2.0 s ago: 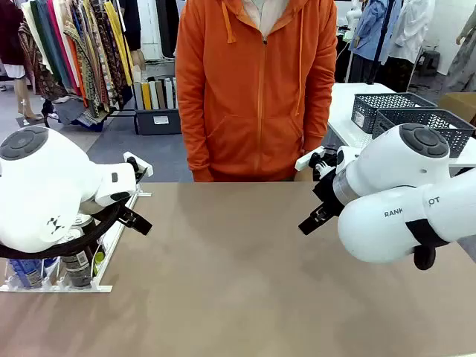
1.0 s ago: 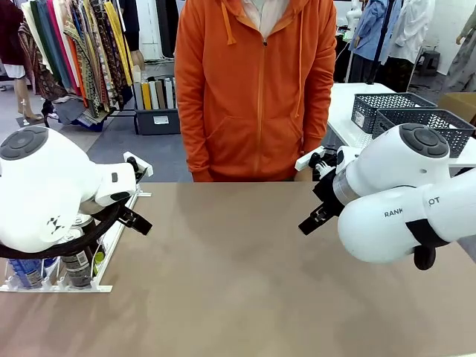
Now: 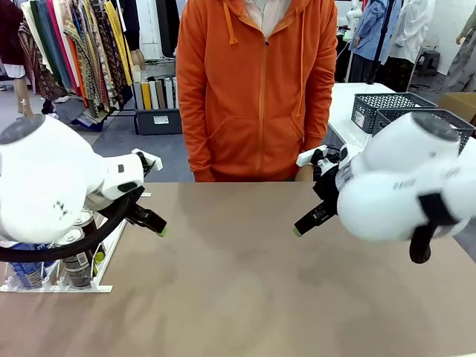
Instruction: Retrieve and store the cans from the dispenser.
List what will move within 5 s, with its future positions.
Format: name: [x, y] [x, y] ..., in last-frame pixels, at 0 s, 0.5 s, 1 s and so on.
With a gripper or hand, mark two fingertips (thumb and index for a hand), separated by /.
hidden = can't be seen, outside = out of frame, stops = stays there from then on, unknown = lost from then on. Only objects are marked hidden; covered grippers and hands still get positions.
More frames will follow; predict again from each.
dark grey plastic basket: [422, 133] [422, 133] [422, 133] [422, 133] [423, 137] [417, 161] [381, 210] [382, 229] stops
hand on the left: [216, 198]/[210, 209] [225, 198]/[221, 209] [315, 164]/[314, 174] [392, 136]/[395, 145] [411, 132]/[417, 139] [386, 144]/[391, 154] [332, 169]/[332, 189] [325, 182]/[324, 205] [268, 189]/[265, 206] [209, 194]/[204, 206] [205, 196]/[200, 207]
hand on the right: [296, 184]/[300, 196] [302, 182]/[306, 193] [340, 142]/[340, 155] [372, 109]/[372, 122] [382, 111]/[389, 115] [384, 129]/[390, 124] [372, 165]/[384, 163] [378, 180]/[389, 177] [339, 183]/[347, 187] [297, 184]/[302, 196] [295, 185]/[299, 197]
robot's left gripper: [164, 233]/[138, 221] [123, 159]/[107, 179] outside outside outside [35, 173]/[4, 195] [59, 214]/[19, 219] [60, 217]/[19, 222] [79, 240]/[37, 246] [90, 245]/[48, 250] [90, 245]/[49, 247]
robot's right gripper: [318, 220]/[293, 233] [363, 187]/[355, 170] outside outside outside stops

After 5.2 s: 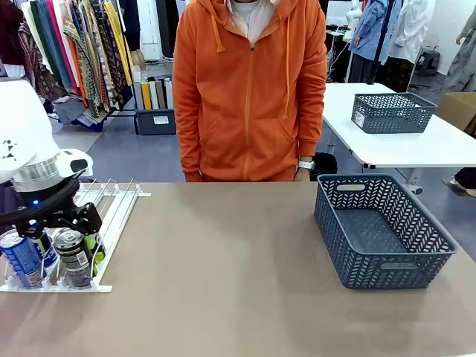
black drink can: [74, 257] [74, 257] [74, 257] [52, 222] [26, 178] [25, 182] [48, 177] [212, 184] [232, 218] [228, 230] [228, 237]
black drink can: [86, 237] [86, 237] [86, 237] [81, 246] [75, 257] stops
hand on the left: [204, 196]/[198, 208] [207, 195]/[201, 207] [207, 196]/[201, 208] [214, 196]/[208, 208] [222, 195]/[217, 207] [237, 196]/[232, 208] [228, 196]/[222, 208] [222, 193]/[216, 205] [215, 192]/[209, 204] stops
hand on the right: [295, 186]/[298, 198] [297, 181]/[301, 192] [300, 179]/[306, 183] [305, 181]/[311, 188] [311, 183]/[315, 196] [330, 190]/[334, 203] [319, 191]/[323, 204] [304, 187]/[307, 199] stops
robot's left gripper: [91, 247]/[49, 249] [91, 249]/[55, 250] [87, 251]/[60, 252] [76, 233]/[47, 234] [33, 169]/outside [27, 170]/outside [73, 167]/[41, 169] [234, 179]/[210, 176] [245, 216]/[223, 210] [239, 234]/[217, 227] [242, 234]/[215, 225]

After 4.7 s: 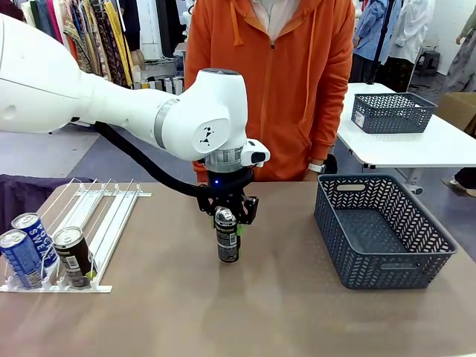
black drink can: [227, 235] [229, 239] [230, 240] [230, 240] [244, 229] [314, 189] [371, 202] stops
hand on the left: [215, 193]/[209, 205] [215, 193]/[210, 205] [222, 185]/[216, 196] [240, 185]/[234, 197] [259, 218]/[242, 230] [321, 170]/[321, 183] [370, 181]/[376, 190] [315, 163]/[317, 172] [233, 163]/[234, 169] [210, 178]/[208, 188] [193, 189]/[188, 203]
hand on the right: [303, 187]/[307, 199] [305, 187]/[309, 200] [304, 187]/[308, 200] [303, 185]/[307, 197] [305, 181]/[310, 192] [309, 182]/[313, 193] [309, 181]/[314, 192] [306, 183]/[309, 195] [291, 185]/[296, 197] [289, 186]/[293, 198] [287, 186]/[291, 198]
robot's left gripper: [239, 234]/[218, 227] [245, 231]/[213, 221] [234, 188]/[198, 183] [72, 141]/[48, 169] outside outside outside outside [54, 197]/[21, 226] [66, 229]/[25, 233] [72, 231]/[33, 234]

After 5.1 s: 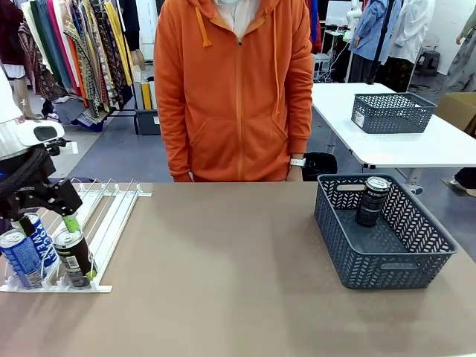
black drink can: [75, 257] [75, 257] [75, 257] [75, 257] [72, 252] [64, 240] [51, 223] [33, 201] [109, 188] [201, 204] [226, 221]
hand on the left: [193, 189]/[189, 203] [198, 189]/[193, 204] [218, 194]/[213, 207] [219, 192]/[214, 206] [220, 188]/[215, 204] stops
hand on the right: [287, 185]/[292, 197] [292, 187]/[297, 199] [310, 190]/[314, 202] [311, 190]/[315, 202] [310, 188]/[313, 200] [309, 187]/[312, 199] stops
robot's left gripper: [74, 231]/[34, 234] [94, 242]/[56, 242] [92, 251]/[53, 251] [93, 254]/[55, 254] [89, 255]/[63, 254] [87, 252]/[61, 253] [51, 196]/[19, 200] [33, 180]/outside [100, 177]/[72, 178] [232, 205]/[210, 200] [239, 221]/[218, 215]

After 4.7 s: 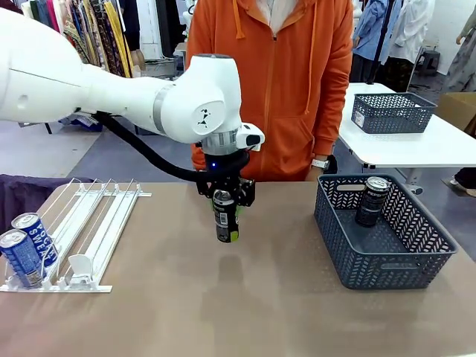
black drink can: [225, 216] [226, 223] [227, 230] [227, 233] [227, 233] [271, 213] [346, 196] [365, 222] stops
hand on the left: [219, 185]/[213, 201] [219, 185]/[214, 201] [219, 185]/[214, 200] [234, 175]/[230, 186] [243, 196]/[233, 204] [283, 198]/[274, 206] [353, 172]/[357, 182] [353, 192]/[358, 203] [249, 165]/[248, 171] [208, 179]/[204, 190] [195, 188]/[191, 202]
hand on the right: [307, 184]/[311, 196] [307, 185]/[311, 197] [307, 185]/[310, 197] [306, 185]/[310, 197] [306, 183]/[310, 195] [306, 179]/[310, 191] [307, 177]/[311, 188] [306, 177]/[310, 189] [300, 185]/[304, 197] [289, 186]/[293, 198] [289, 186]/[293, 198]
robot's left gripper: [238, 216]/[217, 210] [240, 228]/[220, 221] [240, 230]/[215, 221] [230, 184]/[196, 179] [83, 140]/[55, 162] outside outside outside outside [2, 206]/outside [8, 220]/outside

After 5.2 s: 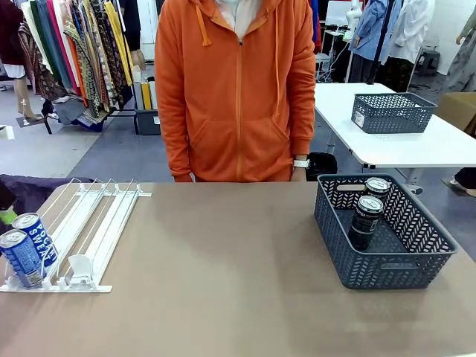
dark grey plastic basket: [384, 231] [384, 231] [384, 231] [390, 213] [422, 155] [424, 140] [425, 136] stops
black drink can: [372, 202] [372, 202] [372, 202] [377, 188] [399, 140] [401, 131] [404, 129] stops
black drink can: [365, 222] [365, 222] [365, 222] [376, 202] [420, 147] [423, 136] [425, 133] stops
blue Pocari Sweat can: [22, 259] [22, 259] [22, 259] [22, 259] [22, 259] [21, 259] [20, 260] [15, 249] hidden hidden [3, 173]
blue Pocari Sweat can: [36, 240] [36, 240] [36, 240] [36, 240] [36, 240] [36, 240] [36, 240] [37, 240] [32, 248] [24, 258] [23, 260]
hand on the left: [193, 188]/[189, 203] [221, 173]/[216, 179] [312, 185]/[307, 206] [342, 174]/[347, 195] [411, 141]/[416, 150] [424, 132]/[430, 138] [398, 130]/[403, 146] [284, 174]/[280, 188] [233, 187]/[228, 202] [203, 191]/[198, 205] [210, 194]/[204, 207]
hand on the right: [291, 186]/[295, 198] [308, 175]/[321, 177] [377, 188]/[391, 185] [386, 173]/[400, 171] [388, 129]/[395, 120] [386, 119]/[391, 114] [379, 112]/[377, 122] [333, 166]/[338, 170] [313, 180]/[319, 185] [301, 181]/[307, 189] [303, 180]/[310, 183]
robot's left gripper: [8, 221]/outside [14, 229]/outside [37, 227]/outside [40, 241]/outside [38, 249]/outside [35, 251]/[2, 252] [32, 253]/[7, 253] [27, 247]/[2, 247] outside outside outside

